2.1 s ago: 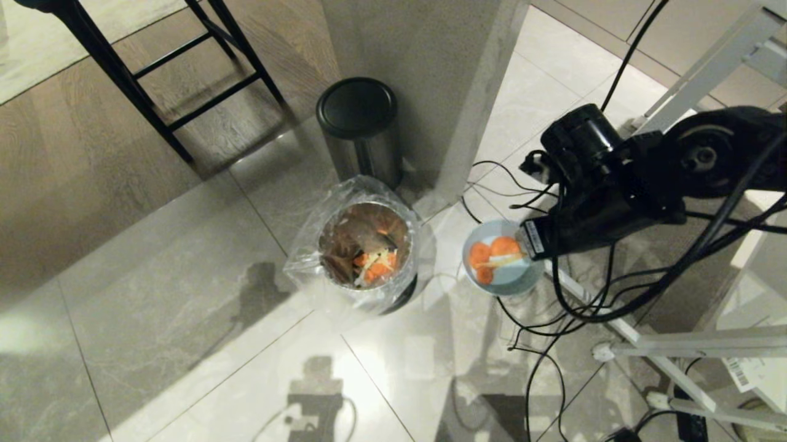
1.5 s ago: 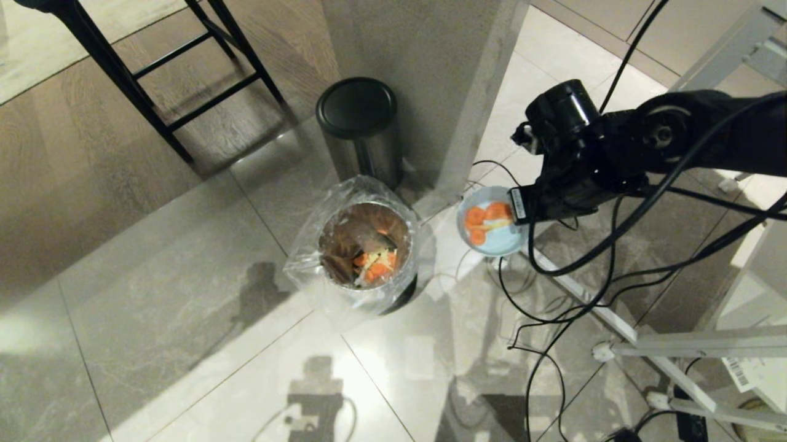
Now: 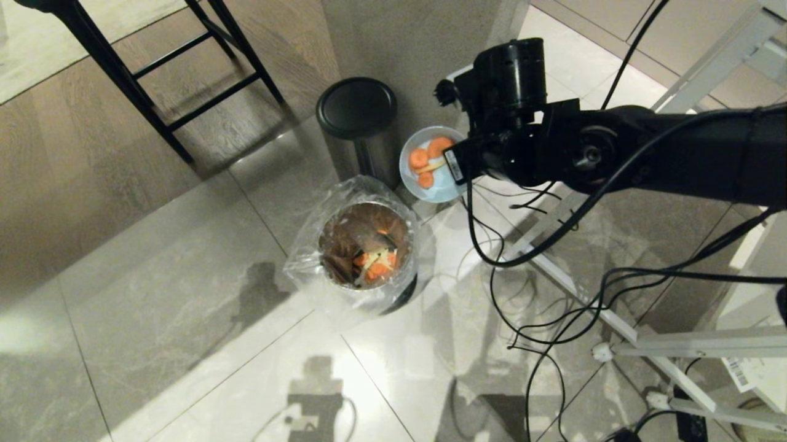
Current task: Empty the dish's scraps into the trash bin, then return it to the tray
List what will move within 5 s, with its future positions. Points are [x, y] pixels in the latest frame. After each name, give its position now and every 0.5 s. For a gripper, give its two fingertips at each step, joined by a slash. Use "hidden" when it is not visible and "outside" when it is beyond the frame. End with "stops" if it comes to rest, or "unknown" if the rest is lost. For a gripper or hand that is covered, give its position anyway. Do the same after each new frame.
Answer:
light blue bowl: [437, 163] [407, 137] [383, 150] [359, 166] [336, 182] [339, 190] [338, 193] [340, 195] [346, 199] [366, 189] [402, 163]
carrot and vegetable scraps: [430, 161] [403, 132] [380, 146] [357, 163] [334, 179] [338, 193] [336, 198] hidden hidden hidden [381, 262]
robot's right gripper: [464, 149]/[466, 148] [433, 112]/[435, 111] [394, 128]/[395, 127] [365, 135]/[366, 134] [344, 158]/[345, 156] [347, 165]/[347, 164] [341, 167]/[341, 166] [322, 179]/[322, 178] [331, 192]/[330, 191] [340, 190]/[339, 189] [398, 150]/[398, 148]

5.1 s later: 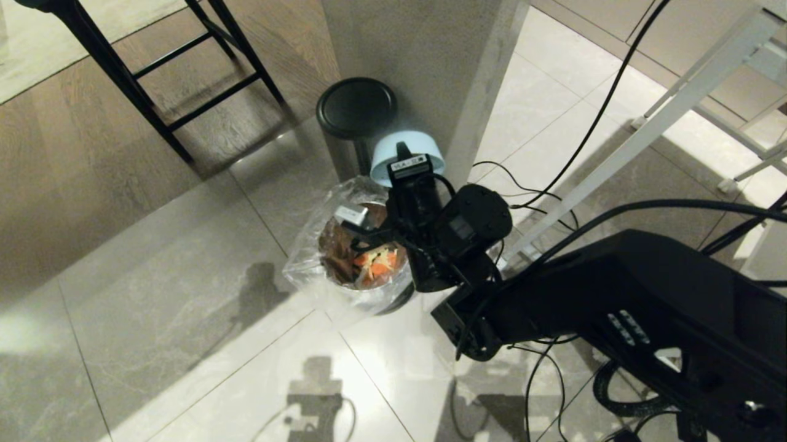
light blue bowl: [407, 160] [408, 144] [357, 141] [316, 182] [319, 203] [384, 171] [415, 121] [423, 108] [412, 124] hidden hidden
robot's right gripper: [400, 146]/[399, 145] [402, 131]/[402, 130] [348, 119]/[347, 118] [295, 188]/[294, 188] [297, 218]/[296, 218] [374, 162]/[373, 161] [413, 100]/[413, 98] [406, 93]/[405, 91] [393, 105]/[393, 103] [387, 133]/[386, 132] [388, 150]/[387, 149]

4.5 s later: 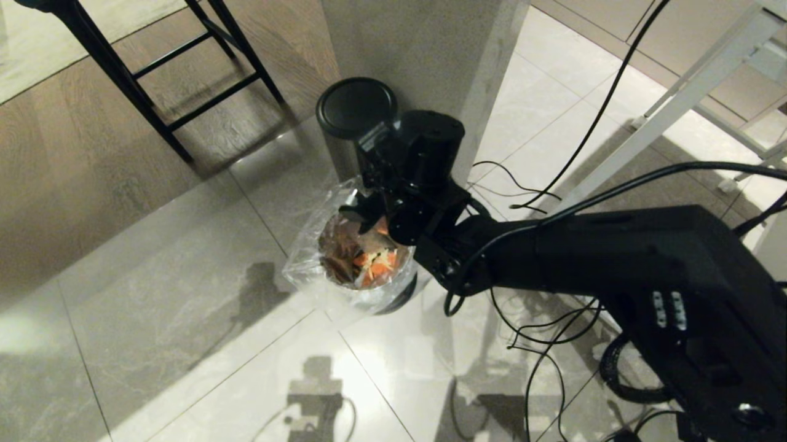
light blue bowl: hidden hidden [400, 230] [413, 242] [426, 256] [449, 262] [506, 243] [527, 231] [537, 223] [512, 208] [488, 193]
robot's right gripper: [387, 134]/[386, 133] [388, 152]/[387, 151] [388, 198]/[388, 196] [407, 209]/[407, 207] [429, 232]/[430, 231] [472, 239]/[474, 238] [536, 222]/[538, 221] [555, 217]/[557, 216] [575, 210]/[577, 209] [573, 202]/[575, 201] [519, 185]/[521, 185]

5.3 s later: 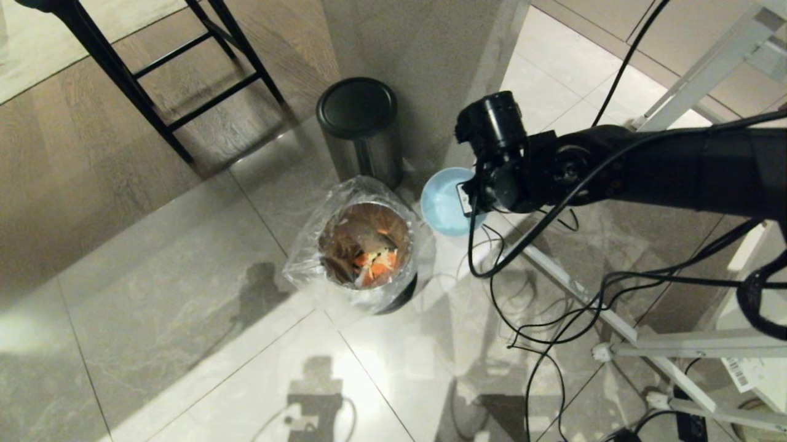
light blue bowl: [455, 201] [420, 201] [418, 190] [445, 168] [461, 207] [476, 284] [510, 354] [562, 396] [615, 424] [646, 435] [676, 441]
robot's right gripper: [484, 192]/[486, 192] [437, 200]/[439, 199] [444, 165]/[446, 164] [478, 142]/[480, 141] [488, 190]/[489, 189] [490, 266]/[491, 264] [528, 335]/[529, 334] [582, 386]/[584, 385] [657, 424]/[660, 424] outside outside

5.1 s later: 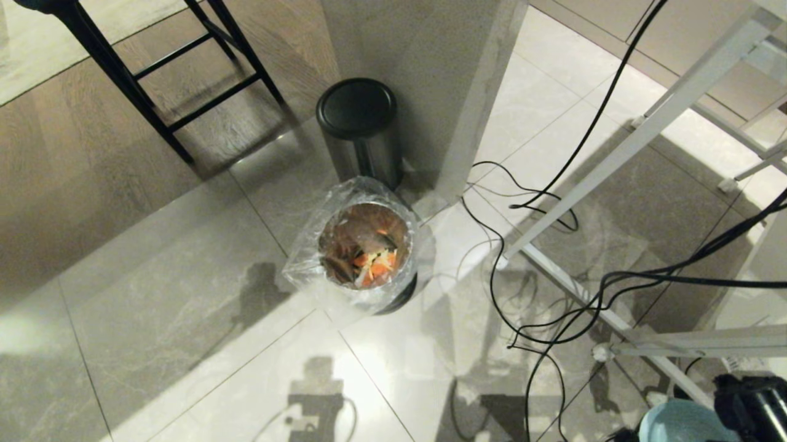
light blue bowl: [685, 441] [703, 441] [724, 441] [739, 436] [751, 426] [740, 426] [734, 434] [742, 436] [754, 434] stops

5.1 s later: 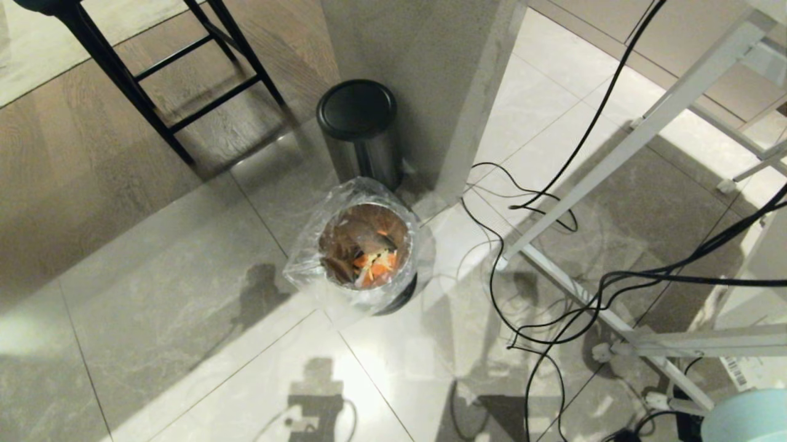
carrot and vegetable scraps: [381, 262] [381, 262] [381, 262] [381, 262] [381, 262] [381, 262] [381, 262] [412, 263] [492, 276] [575, 293] hidden

